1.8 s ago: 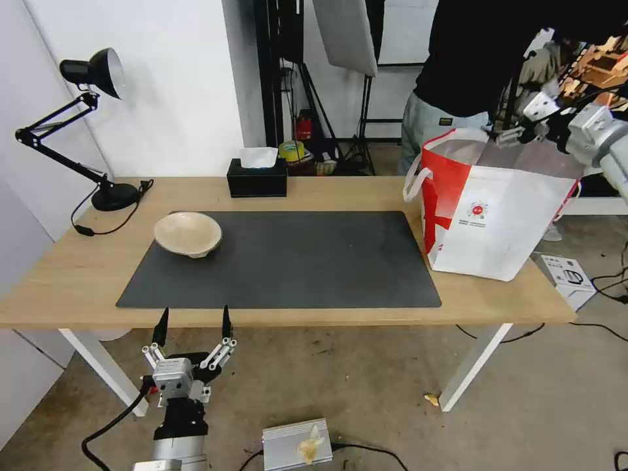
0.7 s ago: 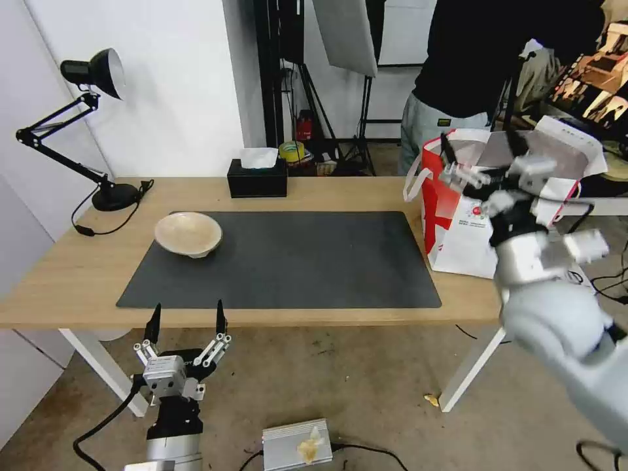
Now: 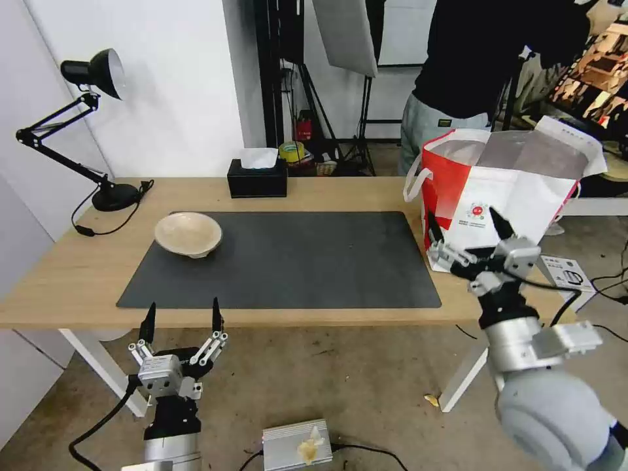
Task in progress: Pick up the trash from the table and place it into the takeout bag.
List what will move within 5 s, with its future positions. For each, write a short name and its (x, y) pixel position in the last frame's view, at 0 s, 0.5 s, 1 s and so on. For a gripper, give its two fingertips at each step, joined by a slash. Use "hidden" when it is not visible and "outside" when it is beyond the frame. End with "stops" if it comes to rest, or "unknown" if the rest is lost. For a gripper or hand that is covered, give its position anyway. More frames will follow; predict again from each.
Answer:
robot's left gripper: (152, 308)/(217, 301) (152, 309)/(216, 302) (150, 309)/(215, 302) (152, 309)/(217, 303) (156, 309)/(220, 303) (161, 310)/(223, 304) (154, 307)/(218, 301) (110, 303)/(167, 280) (120, 285)/(153, 251) (144, 272)/(167, 235) (148, 268)/(167, 230)
robot's right gripper: (490, 208)/(431, 212) (471, 254)/(413, 259) (468, 284)/(409, 289) (465, 306)/(407, 309) (460, 319)/(403, 321) (455, 326)/(399, 329) stops

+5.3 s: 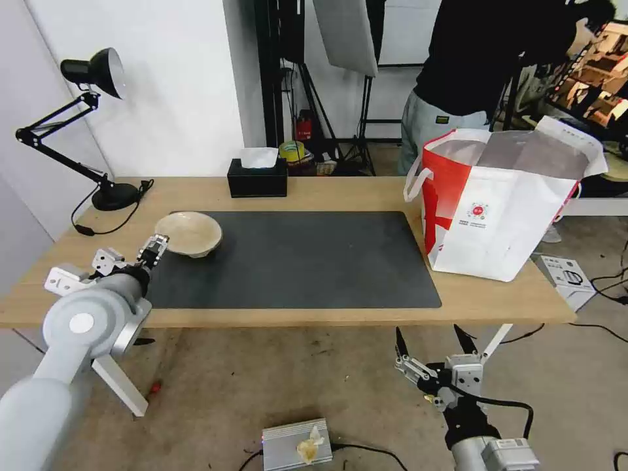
beige paper bowl: (187, 235) (187, 235) (187, 235) (187, 235) (187, 235) (188, 235) (198, 230) (208, 219) (223, 187) (237, 155) (293, 124)
robot's left gripper: (148, 272)/(167, 235) (154, 269)/(171, 233) (163, 266)/(180, 230) (181, 261)/(198, 227) (191, 262)/(207, 229) (199, 260)/(215, 227) (207, 254)/(214, 238) (211, 244)/(211, 244) (223, 213)/(223, 212) (236, 186)/(236, 186) (301, 123)/(302, 123)

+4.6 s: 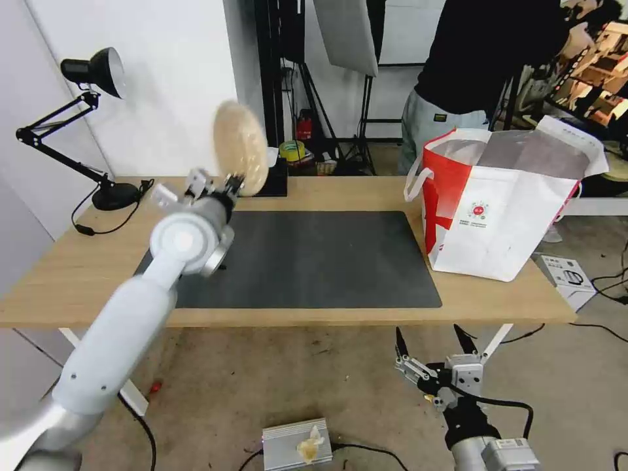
beige paper bowl: (240, 148) (306, 118) (371, 88) (437, 58) (450, 90) (452, 117) (452, 118) (454, 93) (448, 105) (441, 126) (439, 159)
robot's left gripper: (242, 176)/(243, 176) (312, 121)/(312, 120) (372, 93)/(372, 93) (425, 96)/(425, 95) (452, 127)/(452, 127) (435, 145)/(436, 145) (433, 151)/(433, 150) (434, 121)/(434, 121) (431, 126)/(431, 126) (421, 144)/(421, 144) (416, 175)/(416, 175)

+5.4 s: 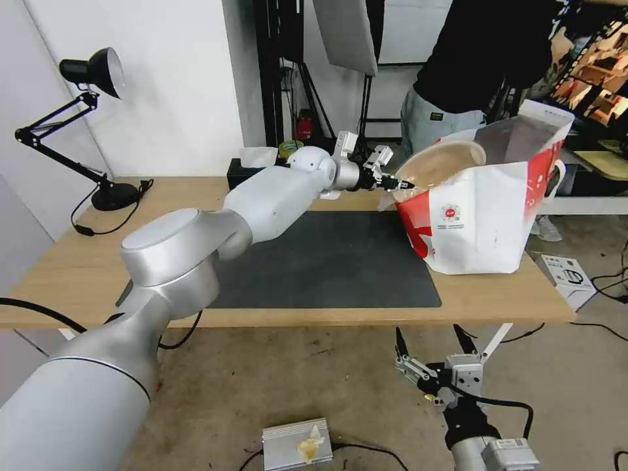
beige paper bowl: (440, 174) (429, 180) (427, 181) hidden hidden hidden hidden hidden hidden hidden hidden
red and white takeout bag: (479, 194) (461, 188) (451, 183) (456, 183) (468, 184) (493, 192) (498, 193) stops
robot's left gripper: (414, 186)/(414, 186) (398, 198)/(399, 199) (398, 194)/(400, 195) (394, 179)/(411, 187) (386, 165)/(416, 177) (407, 122)/(442, 128) (413, 99)/(452, 105) (369, 76)/(415, 85) (251, 129)/(298, 143) (171, 195)/(230, 210) (120, 244)/(189, 250)

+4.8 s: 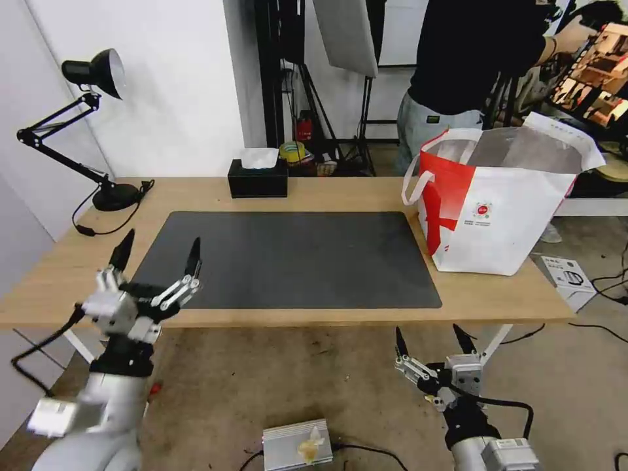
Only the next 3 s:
robot's left gripper: (134, 230)/(201, 238) (117, 264)/(187, 266) (140, 299)/(204, 298) (149, 308)/(210, 306) (156, 319)/(216, 318) (160, 327)/(218, 325) (160, 327)/(218, 325)

